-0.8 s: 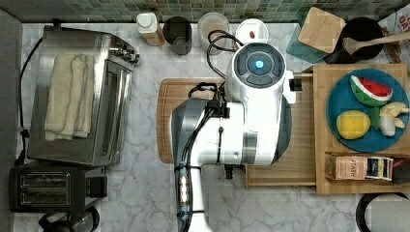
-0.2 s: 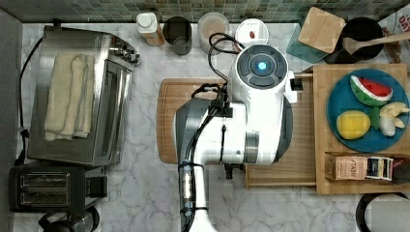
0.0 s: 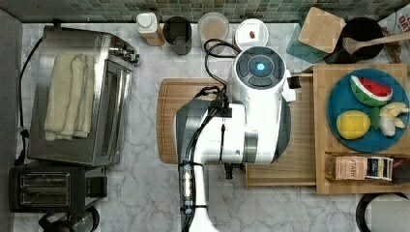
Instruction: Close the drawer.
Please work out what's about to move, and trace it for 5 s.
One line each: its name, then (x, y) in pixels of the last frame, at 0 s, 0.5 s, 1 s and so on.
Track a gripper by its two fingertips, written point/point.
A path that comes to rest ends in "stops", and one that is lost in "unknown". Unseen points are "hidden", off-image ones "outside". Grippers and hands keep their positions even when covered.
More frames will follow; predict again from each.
wooden drawer with black handle: (279, 131) (279, 131) (279, 131) (279, 131) (279, 131) (279, 131) (279, 131) (279, 131) (279, 131) (297, 130) (322, 130)
gripper: (244, 113)/(239, 109) (231, 104)/(226, 101) (207, 117)/(202, 116) (207, 123)/(202, 123) (213, 130)/(208, 131) (208, 130)/(203, 130) (207, 128)/(202, 128) (212, 130)/(206, 130) (219, 127)/(214, 128) (232, 126)/(227, 127) (260, 125)/(255, 126)

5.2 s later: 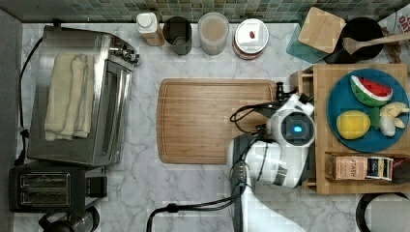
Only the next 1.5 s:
wooden drawer with black handle: (332, 129) (345, 129) stops
gripper: (276, 126)/(271, 127) (291, 126)/(286, 127) stops

